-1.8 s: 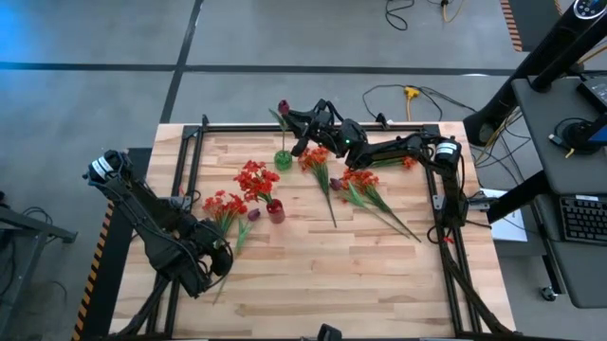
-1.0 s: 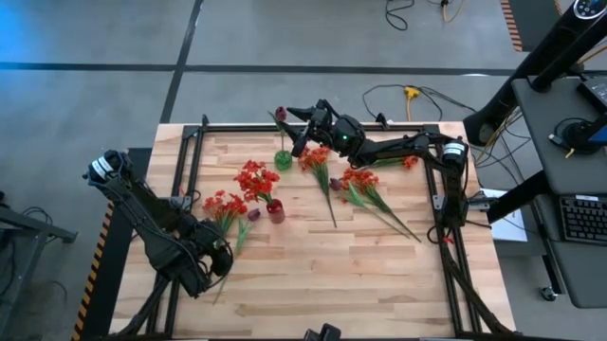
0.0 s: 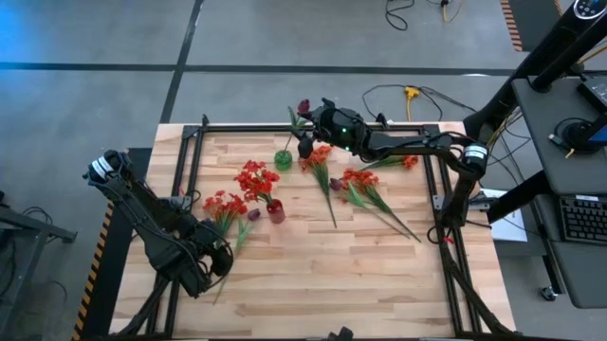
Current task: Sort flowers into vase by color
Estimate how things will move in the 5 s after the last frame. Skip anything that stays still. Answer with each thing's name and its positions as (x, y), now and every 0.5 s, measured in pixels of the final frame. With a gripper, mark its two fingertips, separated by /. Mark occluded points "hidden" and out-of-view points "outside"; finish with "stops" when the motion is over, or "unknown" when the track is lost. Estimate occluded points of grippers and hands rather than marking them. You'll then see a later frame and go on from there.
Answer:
robot's right gripper: (288, 127)/(297, 114) (294, 129)/(303, 116) (295, 134)/(305, 119) (312, 135)/(323, 120) (347, 171)/(359, 157) (378, 198)/(389, 184) (377, 206)/(387, 193) (375, 206)/(384, 195) (377, 203)/(381, 199) (379, 201)/(380, 201) (382, 198)/(382, 197)

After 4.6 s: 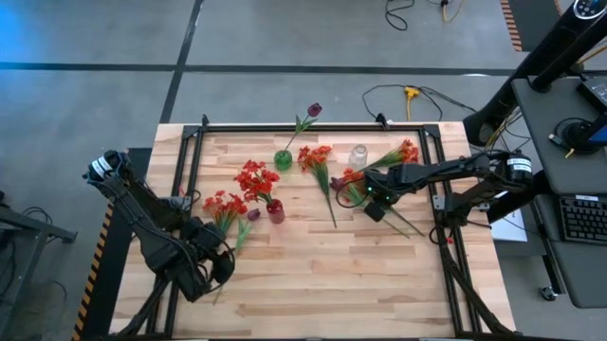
orange flower bunch: (371, 191) (373, 189) (377, 178) (380, 167) (375, 157) (355, 142) (353, 131) (361, 122) (370, 112) (376, 106) (376, 108)
purple tulip: (361, 203) (361, 203) (364, 202) (372, 200) (377, 200) stops
robot's right gripper: (380, 201)/(380, 201) (383, 196)/(383, 195) (388, 187)/(389, 186) (390, 176)/(391, 176) (387, 171)/(388, 170) (359, 156)/(360, 155) (352, 148)/(352, 147) (355, 135)/(356, 134) (364, 123)/(365, 122) (370, 115)/(371, 114) (370, 117)/(371, 116)

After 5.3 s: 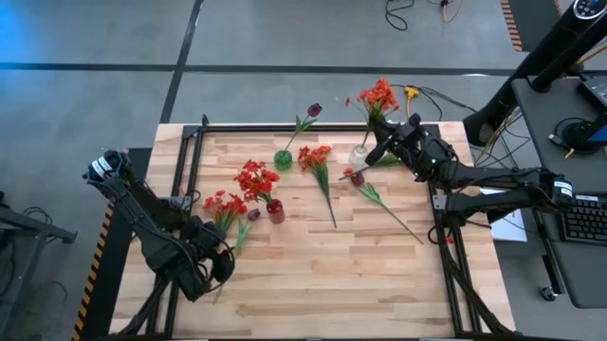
orange flower bunch: (376, 109) (375, 112) (375, 112) (372, 113) (370, 113) (370, 113) (369, 117) (367, 124) (364, 128) (361, 131) (358, 135)
robot's right gripper: (370, 118)/(371, 118) (370, 121)/(371, 121) (371, 120)/(371, 119) (367, 120)/(368, 119) (365, 121)/(366, 120) (365, 121)/(366, 120) (364, 122)/(367, 120) (362, 123)/(370, 117) (361, 130)/(372, 121) (361, 136)/(374, 126) (358, 143)/(370, 131)

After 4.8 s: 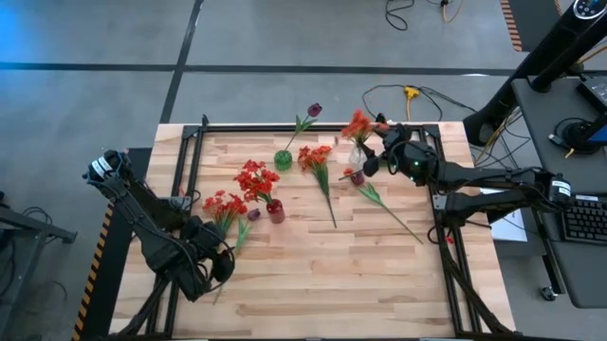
robot's left gripper: (224, 234)/(234, 247) (224, 234)/(234, 247) (224, 234)/(234, 247) (218, 245)/(229, 257) (224, 256)/(232, 270) (227, 264)/(236, 277) (231, 275)/(239, 289) (228, 270)/(237, 283) (229, 261)/(238, 273) (230, 255)/(238, 265) (230, 253)/(235, 258)
robot's right gripper: (359, 141)/(372, 130) (360, 141)/(373, 128) (369, 140)/(381, 127) (373, 145)/(384, 133) (369, 160)/(376, 149) (377, 182)/(384, 175) (381, 201)/(389, 193) (381, 207)/(390, 198) stops

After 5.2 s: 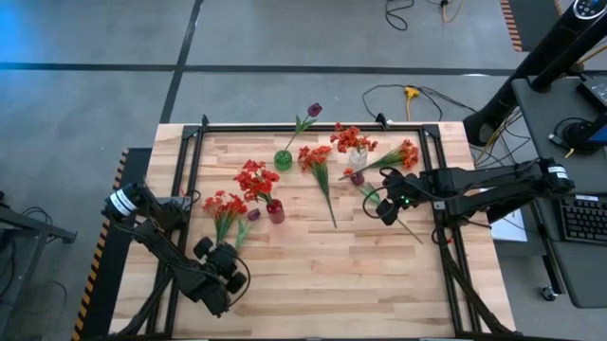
purple tulip: (239, 244) (238, 249) (237, 253) (262, 275) (285, 293) (305, 315) (302, 313) (302, 301) (304, 290) (306, 278) (307, 279)
robot's left gripper: (231, 254)/(234, 258) (230, 256)/(230, 256) (226, 264)/(226, 264) (245, 284)/(245, 284) (266, 290)/(266, 290) (291, 305)/(291, 305) (291, 302)/(291, 302) (291, 285)/(291, 285) (291, 279)/(291, 279) (292, 270)/(292, 270) (292, 269)/(292, 272)
robot's right gripper: (378, 207)/(387, 198) (378, 207)/(387, 198) (377, 207)/(385, 198) (379, 222)/(385, 212) (360, 233)/(361, 219) (351, 258)/(346, 240) (336, 269)/(332, 249) (312, 282)/(309, 262) (297, 288)/(293, 268) (296, 284)/(293, 273) (294, 278)/(293, 277)

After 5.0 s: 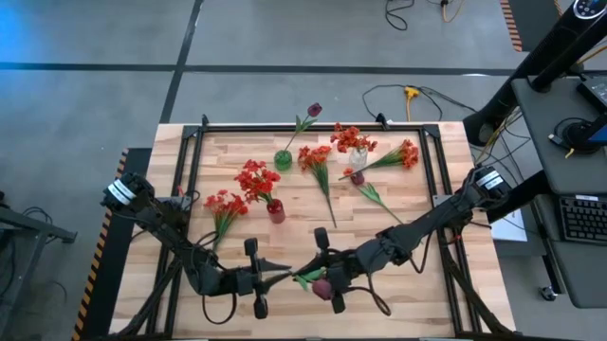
purple tulip: (307, 279) (312, 261) (322, 193) (308, 128) (295, 124) (282, 120) (279, 119) (278, 120) (278, 122) stops
robot's left gripper: (292, 269)/(292, 272) (289, 261)/(292, 278) (269, 234)/(272, 246) (249, 201)/(255, 210) (242, 194)/(249, 202) (240, 201)/(246, 209) (234, 212)/(240, 221) stops
robot's right gripper: (294, 278)/(293, 277) (304, 261)/(304, 261) (310, 189)/(310, 188) (298, 123)/(298, 122) (279, 112)/(279, 112) (272, 121)/(272, 121) (276, 123)/(276, 123) (275, 127)/(275, 126) stops

